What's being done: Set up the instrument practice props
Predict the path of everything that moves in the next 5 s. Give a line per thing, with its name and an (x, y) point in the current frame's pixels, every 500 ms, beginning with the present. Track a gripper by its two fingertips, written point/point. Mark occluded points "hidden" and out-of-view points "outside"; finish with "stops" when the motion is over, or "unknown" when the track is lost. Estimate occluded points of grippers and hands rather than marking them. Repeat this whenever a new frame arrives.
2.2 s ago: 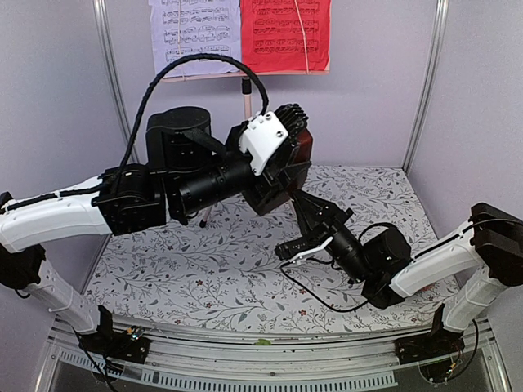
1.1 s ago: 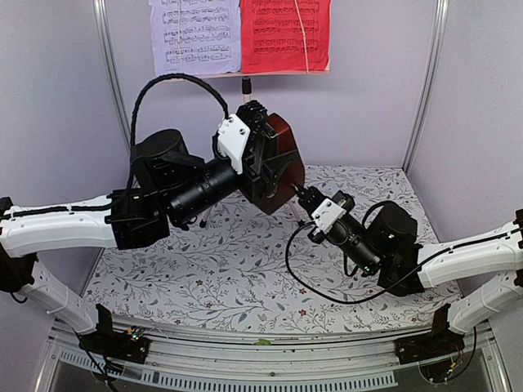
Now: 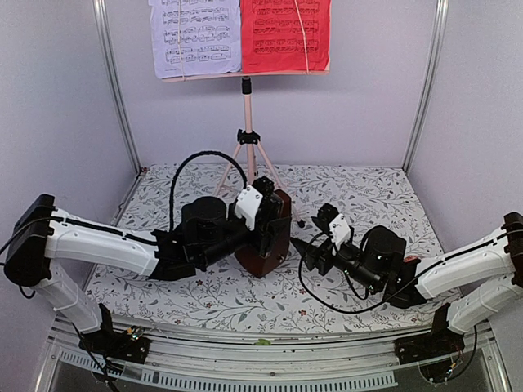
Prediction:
dark red wooden metronome: (265, 236) (263, 245) (263, 254) (260, 263) (260, 263) (260, 263) (264, 267) (276, 280) (276, 280) (275, 279) (272, 273)
clear plastic metronome cover: (261, 227) (259, 237) (258, 246) (255, 256) (255, 256) (255, 256) (259, 261) (270, 274) (270, 274) (271, 274) (274, 268)
robot's left gripper: (269, 202)/(288, 218) (261, 219)/(280, 230) (261, 226)/(280, 237) (254, 220)/(284, 237) (231, 206)/(255, 216) (223, 246)/(230, 247) (241, 259)/(247, 260) (257, 262)/(264, 264) (249, 254)/(255, 256) (252, 272)/(255, 273) (253, 279)/(255, 280)
robot's right gripper: (292, 238)/(312, 219) (294, 235)/(319, 224) (293, 239)/(320, 229) (292, 244)/(319, 232) (287, 250)/(304, 243) (283, 253)/(283, 253) (281, 241)/(283, 241) (281, 233)/(293, 231) (306, 257)/(315, 256) (297, 287)/(304, 286) (285, 263)/(292, 263)

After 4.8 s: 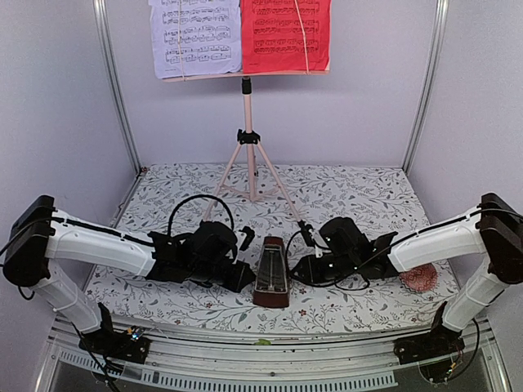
dark red wooden metronome: (271, 274) (273, 271) (273, 269) (273, 269) (273, 269) (273, 273) (272, 279) (271, 284) (270, 289) stops
clear plastic metronome cover: (272, 269) (277, 266) (279, 265) (279, 265) (279, 265) (281, 267) (282, 273) (282, 279) (281, 283) stops
robot's left gripper: (252, 278)/(255, 279) (257, 278)/(259, 279) (246, 252)/(249, 253) (237, 238)/(241, 238) (233, 227)/(237, 228) (241, 211)/(251, 218) (257, 230)/(260, 261) (267, 250)/(263, 280) (272, 257)/(268, 278) stops
robot's right gripper: (290, 274)/(297, 274) (279, 244)/(291, 242) (293, 239)/(314, 230) (273, 261)/(302, 246) (266, 263)/(292, 249) (270, 263)/(285, 251) (276, 278)/(283, 260) (276, 287)/(279, 267) (275, 289)/(279, 265) (276, 287)/(280, 266) (279, 285)/(283, 265)

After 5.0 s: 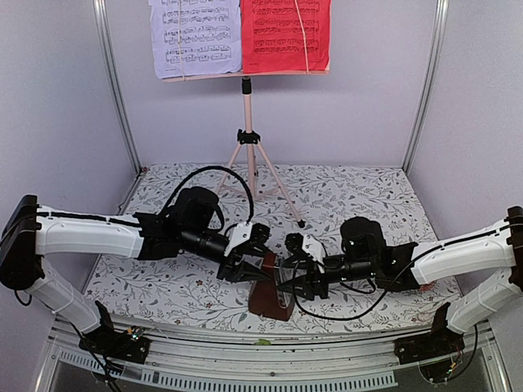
dark red wooden metronome: (271, 289) (274, 287) (270, 287) (270, 287) (271, 286) (269, 285) (267, 283) (268, 280) (268, 275) stops
clear plastic metronome cover: (284, 283) (285, 282) (282, 280) (282, 280) (283, 280) (286, 276) (296, 264) (328, 245) (340, 244) (340, 248) (340, 252)
robot's left gripper: (271, 256)/(269, 276) (272, 255)/(269, 275) (270, 254)/(269, 273) (271, 254)/(269, 272) (271, 254)/(269, 272) (269, 252)/(268, 271) (267, 250)/(267, 268) (267, 247)/(268, 264) (266, 234)/(269, 259) (261, 222)/(266, 252) (250, 220)/(257, 250)
robot's right gripper: (279, 285)/(283, 265) (281, 283)/(285, 263) (277, 283)/(283, 259) (276, 281)/(281, 261) (279, 279)/(283, 262) (285, 275)/(289, 258) (288, 266)/(293, 250) (323, 226)/(337, 222) (338, 222)/(353, 223) (334, 232)/(349, 233) (333, 239)/(348, 241)

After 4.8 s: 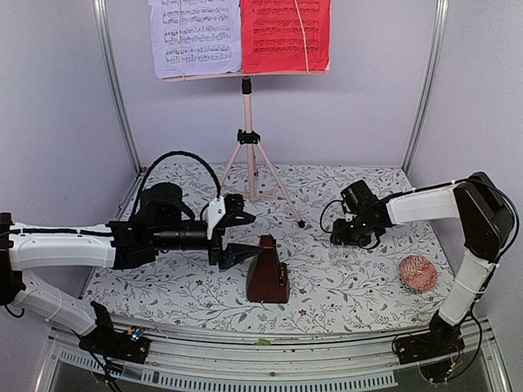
robot's left gripper: (255, 220)/(262, 250) (249, 219)/(257, 249) (250, 223)/(258, 252) (256, 229)/(264, 255) (257, 232)/(264, 252) (262, 236)/(267, 254) (264, 236)/(269, 254) (264, 236)/(269, 254) (264, 236)/(268, 254) (263, 236)/(268, 254) (262, 232)/(267, 252)
robot's right gripper: (333, 239)/(348, 240) (328, 238)/(351, 241) (313, 229)/(331, 224) (301, 249)/(306, 240) (283, 255)/(283, 253) (278, 256)/(278, 256) (277, 256)/(277, 256) (279, 251)/(280, 249) (280, 244)/(282, 241) (285, 222)/(288, 220) (287, 208)/(297, 204)

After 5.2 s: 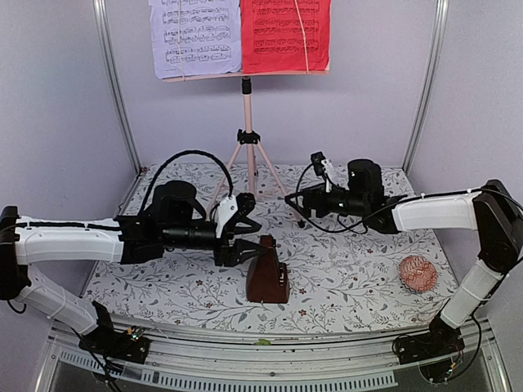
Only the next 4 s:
robot's left gripper: (261, 229)/(267, 250) (241, 193)/(255, 227) (189, 174)/(213, 186) (146, 185)/(172, 183) (124, 197)/(152, 193) (110, 211)/(138, 206) (112, 204)/(140, 202) (112, 202)/(140, 200) unknown
robot's right gripper: (287, 199)/(303, 193) (313, 183)/(336, 177) (380, 186)/(408, 188) (403, 207)/(429, 211) (401, 200)/(428, 202) stops

